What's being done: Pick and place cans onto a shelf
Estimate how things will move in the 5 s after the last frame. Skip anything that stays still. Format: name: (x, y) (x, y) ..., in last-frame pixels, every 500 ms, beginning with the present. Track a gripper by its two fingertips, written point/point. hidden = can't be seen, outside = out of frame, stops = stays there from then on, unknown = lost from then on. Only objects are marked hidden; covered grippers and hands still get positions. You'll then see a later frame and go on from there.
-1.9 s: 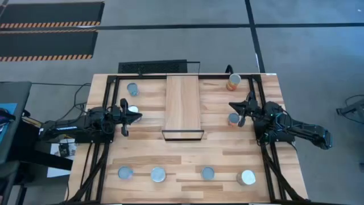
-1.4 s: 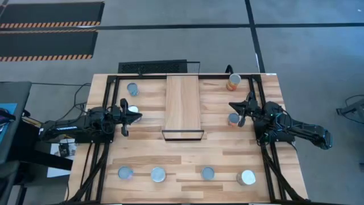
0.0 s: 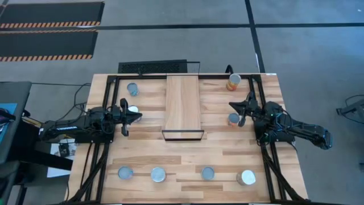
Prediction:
short can with orange label: (233, 120) (233, 120) (233, 120) (233, 120) hidden hidden hidden hidden (192, 81) stops
robot's right gripper: (229, 103)/(229, 102) (234, 99)/(234, 99) (229, 103)/(229, 103) (228, 113)/(229, 112) (228, 123)/(233, 119) (226, 119)/(226, 118) (204, 93)/(205, 92) (194, 85)/(194, 84) stops

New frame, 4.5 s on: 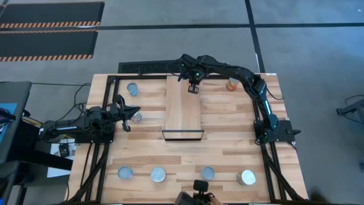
robot's left gripper: (141, 108)/(141, 108) (141, 108)/(141, 108) (141, 108)/(141, 108) (141, 108)/(141, 108) (141, 110)/(141, 110) (142, 111)/(142, 111) (145, 109)/(145, 109) (140, 108)/(141, 108) (132, 115)/(134, 119) (134, 111)/(136, 116) (134, 113)/(134, 113)
robot's right gripper: (193, 83)/(194, 82) (193, 84)/(193, 83) (192, 84)/(193, 80) (195, 80)/(196, 77) (199, 87)/(199, 86) (206, 101)/(207, 100) (210, 109)/(210, 109) (212, 109)/(213, 109) (212, 110)/(212, 110) (213, 107)/(213, 107) (215, 100)/(215, 100)

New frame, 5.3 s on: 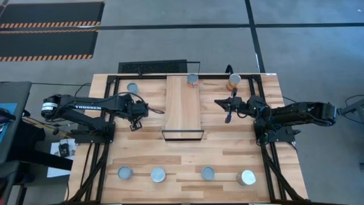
tall can with yellow and blue label: hidden hidden (186, 92) (191, 92) (195, 91) stops
robot's left gripper: (135, 112)/(135, 112) (152, 99)/(152, 99) (180, 92)/(180, 92) (190, 93)/(190, 93) (193, 90)/(193, 91) (192, 89)/(192, 90) (192, 86)/(192, 86) (182, 98)/(182, 98) (164, 100)/(164, 100) stops
robot's right gripper: (215, 101)/(215, 100) (213, 106)/(213, 106) (213, 106)/(213, 106) (213, 106)/(213, 106) (213, 106)/(213, 106) (213, 106)/(213, 106) (213, 108)/(213, 107) (212, 112)/(212, 112) (203, 107)/(203, 107) (196, 98)/(196, 98) (198, 97)/(198, 97)

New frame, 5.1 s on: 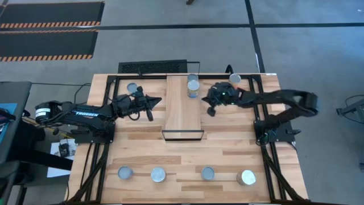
tall can with orange label: (233, 82) (233, 82) (233, 82) (233, 82) (230, 89) (217, 103) (211, 106) (210, 105) hidden hidden hidden
robot's right gripper: (202, 99)/(202, 99) (230, 87)/(233, 84) (231, 84)/(238, 79) (234, 85)/(237, 81) (232, 92)/(233, 92) (218, 109)/(218, 109) (208, 112)/(208, 110) (212, 110)/(211, 104) (210, 113)/(209, 109) (210, 111)/(210, 110) (203, 103)/(203, 103)

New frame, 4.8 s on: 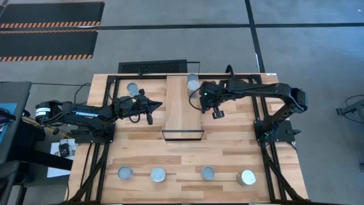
robot's right gripper: (207, 104)/(207, 104) (200, 107)/(200, 106) (197, 105)/(197, 105) (198, 104)/(198, 104) (197, 105)/(197, 105) (197, 103)/(196, 102) (197, 102)/(196, 100) (197, 99)/(196, 98) (206, 103)/(206, 103) (218, 116)/(218, 116) (212, 139)/(212, 138)

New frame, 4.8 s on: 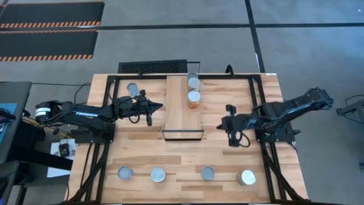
short can with green label: (208, 173) (208, 173) (208, 173) (208, 173) (208, 173) (208, 173) (208, 173) (208, 169) (206, 163) (212, 172) (216, 171)
robot's right gripper: (217, 128)/(217, 128) (211, 150)/(211, 147) (208, 157)/(207, 149) (208, 160)/(207, 156) (208, 159)/(207, 156) (216, 173)/(211, 164) (216, 179)/(211, 171) (212, 175)/(211, 173) (209, 166)/(209, 166) (220, 148)/(220, 148) (215, 153)/(215, 151)

